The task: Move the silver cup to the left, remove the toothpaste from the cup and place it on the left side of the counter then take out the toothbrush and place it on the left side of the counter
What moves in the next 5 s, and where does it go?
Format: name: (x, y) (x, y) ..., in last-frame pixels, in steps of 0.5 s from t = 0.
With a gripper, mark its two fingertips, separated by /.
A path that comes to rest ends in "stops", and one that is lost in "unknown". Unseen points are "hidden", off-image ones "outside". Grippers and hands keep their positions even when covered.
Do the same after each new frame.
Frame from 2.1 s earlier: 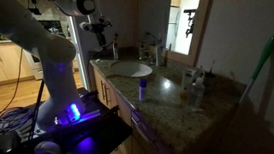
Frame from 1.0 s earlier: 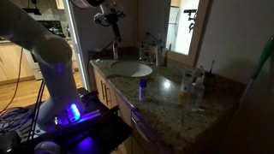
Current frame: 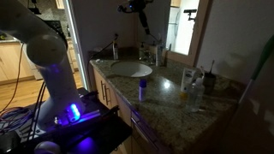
gripper: (149, 32)/(147, 28) (151, 32)/(149, 29) (177, 37)/(174, 32) (185, 39)/(180, 35) (204, 49)/(196, 46) (209, 55)/(202, 51) (212, 71)/(209, 63) (216, 78)/(212, 70) (211, 86)/(209, 79) (210, 89)/(208, 83) (209, 87)/(208, 85)

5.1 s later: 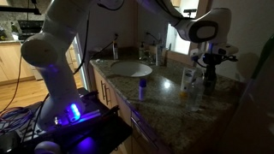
silver cup: (208, 84) (213, 74) (209, 46) (184, 34) (166, 41) (157, 55) (150, 65) (150, 70) (153, 74) stops
toothpaste tube: (205, 77) (210, 67) (206, 39) (181, 27) (164, 34) (155, 48) (148, 60) (148, 65) (151, 69) stops
toothbrush: (210, 76) (214, 65) (211, 37) (187, 25) (169, 33) (160, 47) (153, 58) (153, 63) (156, 67) stops
gripper: (208, 86)/(208, 85) (212, 79)/(212, 78) (221, 40)/(220, 40) (182, 32)/(181, 32) (175, 36)/(174, 36) (160, 56)/(159, 55) (154, 65)/(154, 65) (154, 69)/(153, 69) (157, 74)/(156, 74) (159, 75)/(156, 73) (161, 61)/(154, 58)

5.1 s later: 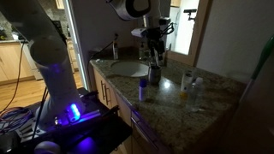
toothpaste tube: (152, 69) (152, 69) (152, 69) (152, 69) (152, 69) (152, 69) (152, 69) (152, 69) (153, 69) (153, 68) (143, 51)
gripper: (161, 59)/(153, 56) (158, 51)/(149, 48) (156, 54)/(147, 52) (156, 57)/(144, 54) (157, 60)/(144, 59) (160, 62)/(147, 61) (159, 62)/(147, 61) (159, 63)/(147, 62) (155, 64)/(150, 63) (152, 63)/(152, 63) (153, 44)/(153, 44)

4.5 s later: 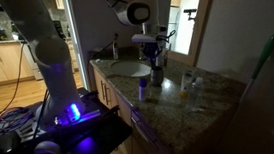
toothpaste tube: (154, 69) (144, 52) (133, 35) (121, 24) (101, 38) (97, 40) (96, 41) (98, 43) (101, 46) (104, 48) (106, 50)
gripper: (152, 63)/(152, 63) (153, 46)/(153, 46) (133, 15)/(133, 15) (122, 11)/(122, 11) (99, 30)/(99, 30) (96, 32)/(96, 32) (95, 34)/(95, 34) (97, 38)/(97, 38) (99, 40)/(99, 40) (102, 43)/(102, 43) (106, 45)/(106, 45)

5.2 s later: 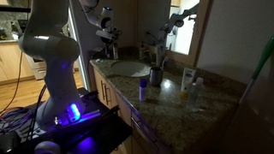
gripper: (107, 46)/(107, 46) (106, 48)/(106, 48) (107, 48)/(103, 48) (111, 42)/(104, 42) (103, 36)/(94, 33) (107, 28)/(97, 24) (120, 28)/(112, 26) (123, 27)/(116, 23) (132, 28)/(126, 26) (140, 35)/(136, 33) (144, 41)/(140, 41)

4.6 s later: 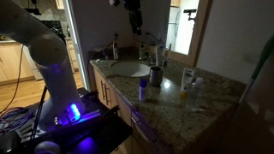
toothbrush: (161, 70) (161, 70) (161, 70) (161, 70) (161, 70) (161, 70) (161, 70) (161, 70) (161, 70) (162, 67) (161, 52)
gripper: (140, 34)/(135, 33) (147, 46)/(142, 45) (155, 57)/(152, 53) (159, 58)/(155, 53) (161, 63)/(157, 58) (161, 65)/(158, 59) (164, 69)/(161, 63) (165, 71)/(163, 66) (165, 70)/(164, 68) (165, 68)/(165, 67) (168, 49)/(167, 48)

